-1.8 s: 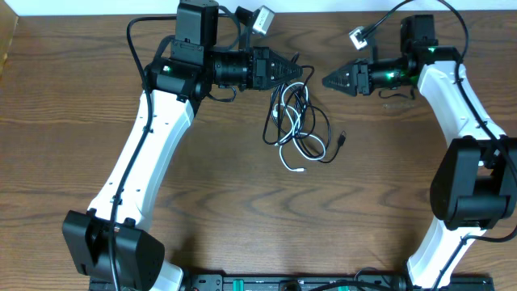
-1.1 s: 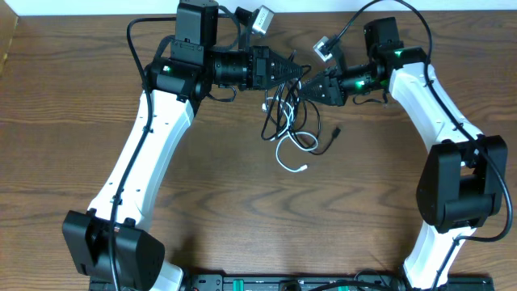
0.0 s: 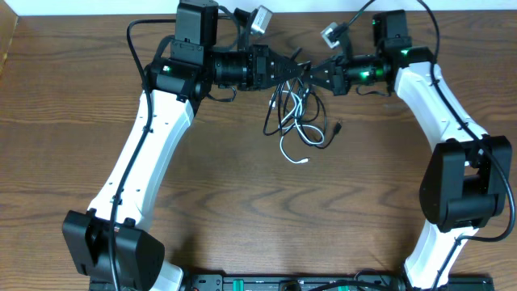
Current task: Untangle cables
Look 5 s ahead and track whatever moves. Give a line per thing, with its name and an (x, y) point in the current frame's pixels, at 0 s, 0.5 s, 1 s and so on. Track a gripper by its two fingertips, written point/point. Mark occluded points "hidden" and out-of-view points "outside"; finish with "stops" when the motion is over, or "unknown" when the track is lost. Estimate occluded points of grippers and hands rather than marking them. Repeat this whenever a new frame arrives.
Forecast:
white cable: (297, 122) (313, 120) (240, 135) (292, 122) (300, 127) (299, 130) (298, 132) (297, 134) (297, 131) (307, 121) (327, 115)
long black cable: (294, 106) (289, 121) (237, 137) (284, 123) (293, 126) (292, 129) (291, 131) (291, 132) (293, 127) (295, 120) (293, 113)
short black cable: (300, 114) (313, 129) (247, 145) (292, 134) (301, 136) (299, 139) (298, 140) (297, 141) (298, 136) (306, 127) (317, 119)
robot's left gripper: (298, 71)/(299, 71) (234, 102)/(236, 101) (224, 101)/(225, 101) (282, 84)/(283, 85) (290, 87)/(291, 87) (291, 87)/(292, 87) (291, 87)/(292, 87) (291, 87)/(292, 87) (291, 87)/(292, 87) (289, 86)/(290, 87) (248, 88)/(250, 88)
robot's right gripper: (306, 77)/(306, 77) (357, 76)/(357, 76) (367, 65)/(367, 65) (331, 71)/(340, 69) (315, 78)/(324, 74) (305, 92)/(314, 89) (310, 105)/(324, 99) (307, 101)/(319, 95) (299, 82)/(309, 80) (323, 82)/(338, 84) (381, 102)/(397, 107)

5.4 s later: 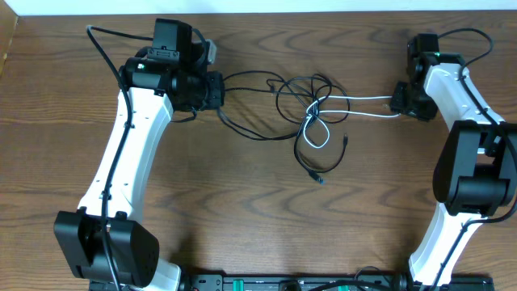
white cable: (337, 115) (353, 116) (339, 114) (265, 109) (240, 111) (254, 114) (256, 115) (255, 115) (275, 88) (307, 56) (303, 88)
long black cable: (278, 112) (263, 112) (244, 112) (197, 118) (199, 117) (221, 113) (225, 112) (225, 112) (232, 101) (241, 84) (240, 104)
short black cable: (313, 120) (310, 121) (285, 123) (231, 125) (222, 122) (239, 118) (242, 118) (242, 118) (264, 106) (289, 80) (285, 100)
robot's left gripper: (218, 97)/(219, 97) (190, 100)/(192, 100) (169, 100)/(170, 100) (120, 111)/(122, 110) (180, 96)/(181, 96) (202, 94)/(204, 94) (203, 96)/(204, 95) (203, 97)/(205, 96) (201, 97)/(202, 97) (183, 105)/(185, 105) (187, 119)/(190, 118)
robot's right gripper: (403, 111)/(419, 116) (428, 119)/(444, 126) (417, 113)/(430, 118) (456, 123)/(468, 129) (393, 95)/(406, 101) (285, 92)/(301, 91) (262, 117)/(277, 115) (258, 125)/(264, 125) (270, 107)/(270, 107) (344, 22)/(344, 22) (353, 21)/(353, 21)

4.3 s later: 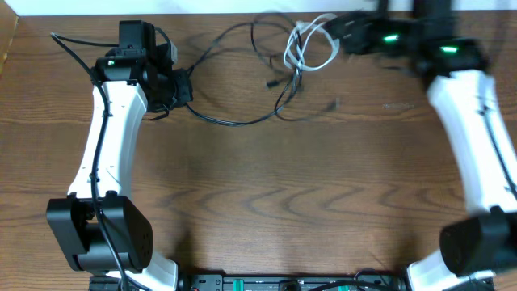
white cable: (309, 45) (304, 77) (299, 109) (299, 114) (299, 113) (299, 110) (307, 90) (313, 79) (315, 81) (318, 80) (322, 80)
long black cable: (241, 78) (240, 98) (240, 118) (243, 121) (245, 121) (246, 120) (255, 105) (261, 102) (263, 110) stops
short black cable: (290, 74) (287, 94) (283, 114) (283, 116) (283, 116) (284, 115) (294, 108) (299, 109) (297, 119) stops
robot's left gripper: (186, 97)/(187, 97) (186, 116)/(188, 116) (180, 121)/(198, 117) (208, 106)/(229, 100) (215, 104)/(235, 96) (224, 105)/(245, 98) (225, 106)/(249, 98) (233, 104)/(261, 97) (242, 97)/(273, 91) (248, 89)/(275, 79) (253, 62)/(284, 54)
robot's right gripper: (328, 25)/(328, 25) (345, 25)/(345, 25) (363, 20)/(364, 20) (306, 76)/(325, 77) (287, 109)/(305, 111) (287, 110)/(292, 111) (296, 97)/(296, 97) (302, 80)/(302, 80) (293, 80)/(293, 80) (299, 73)/(299, 73) (306, 72)/(306, 72)

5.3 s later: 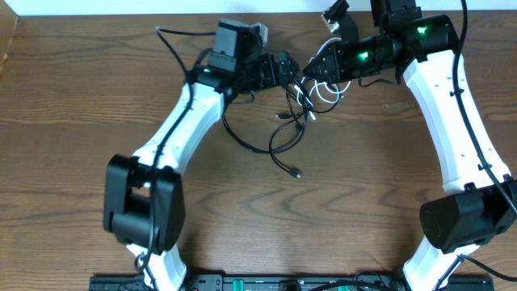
white cable: (322, 81) (315, 94) (297, 125) (272, 144) (273, 124) (265, 129) (260, 133) (264, 127) (299, 92) (314, 99) (339, 91)
long black cable: (269, 111) (265, 122) (261, 130) (257, 124) (255, 95) (251, 99) (246, 103) (248, 100) (261, 83) (259, 100) (250, 103)
short black cable: (296, 123) (291, 130) (282, 133) (277, 129) (276, 107) (272, 114) (269, 118) (272, 114) (291, 88) (298, 113) (254, 128)
robot's left gripper: (269, 76)/(299, 68) (281, 93)/(282, 92) (270, 100)/(271, 99) (269, 91)/(270, 91) (264, 58)/(266, 58) (252, 58)/(253, 58) (251, 63)/(252, 63) (249, 65)/(251, 65) (233, 77)/(235, 76) (228, 79)/(229, 79) (220, 79)/(221, 79)
robot's right gripper: (305, 72)/(305, 72) (308, 60)/(308, 60) (373, 19)/(373, 19) (355, 33)/(367, 31) (307, 54)/(321, 51) (283, 79)/(297, 76) (253, 98)/(266, 95) (261, 95)/(261, 95) (313, 43)/(313, 43) (366, 29)/(366, 29) (421, 11)/(421, 11)

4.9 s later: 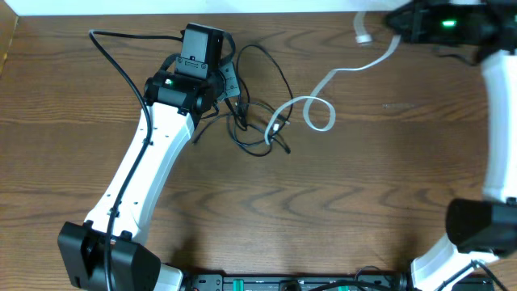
white cable: (330, 90) (401, 103) (427, 97) (451, 73) (474, 46) (489, 33) (488, 39) (483, 44) stops
long black cable: (249, 103) (254, 104) (261, 99) (263, 98) (263, 98) (263, 98) (263, 98) (263, 98) (264, 95) (263, 87) (261, 78)
short black cable: (254, 128) (256, 129) (264, 125) (266, 124) (266, 125) (267, 126) (267, 126) (267, 126) (270, 126) (271, 120) (273, 114)
robot's left gripper: (222, 79)/(223, 78) (216, 88)/(217, 88) (217, 94)/(219, 94) (218, 95)/(219, 95) (218, 95)/(220, 95) (218, 95)/(220, 95) (219, 94)/(220, 94) (219, 95)/(220, 94) (239, 88)/(241, 87) (259, 52)/(260, 52) (263, 30)/(264, 29)
robot's right gripper: (397, 16)/(397, 16) outside outside outside outside outside (501, 34)/outside (493, 35)/outside (474, 23)/(510, 38) (389, 36)/(418, 36) (326, 68)/(351, 58)

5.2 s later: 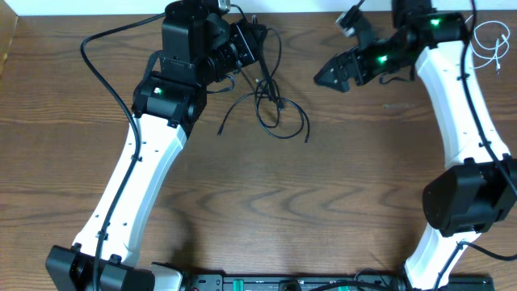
long black cable: (261, 74) (258, 75) (255, 76) (243, 72) (222, 65) (217, 71) (196, 83) (204, 88) (213, 91) (224, 92) (246, 89)
short black cable: (273, 112) (280, 106) (287, 100) (290, 95) (287, 94) (277, 104) (233, 112) (238, 115) (243, 118) (248, 119) (259, 117)
robot's left gripper: (263, 30)/(264, 29) (266, 31)/(267, 30) (266, 29)/(267, 28) (229, 15)/(230, 15) (196, 13)/(197, 13) (193, 13)/(194, 12) (193, 10)/(194, 9) (187, 10)/(188, 9) (221, 25)/(222, 24) (241, 31)/(242, 30) (231, 66)/(251, 55)
robot's right gripper: (314, 82)/(335, 68) (289, 110)/(302, 93) (304, 96)/(317, 93) (325, 101)/(332, 101) (360, 112)/(368, 113) (342, 115)/(359, 115) (319, 90)/(343, 82) (281, 90)/(298, 74) (246, 93)/(258, 70) (241, 81)/(247, 73) (274, 76)/(274, 76)

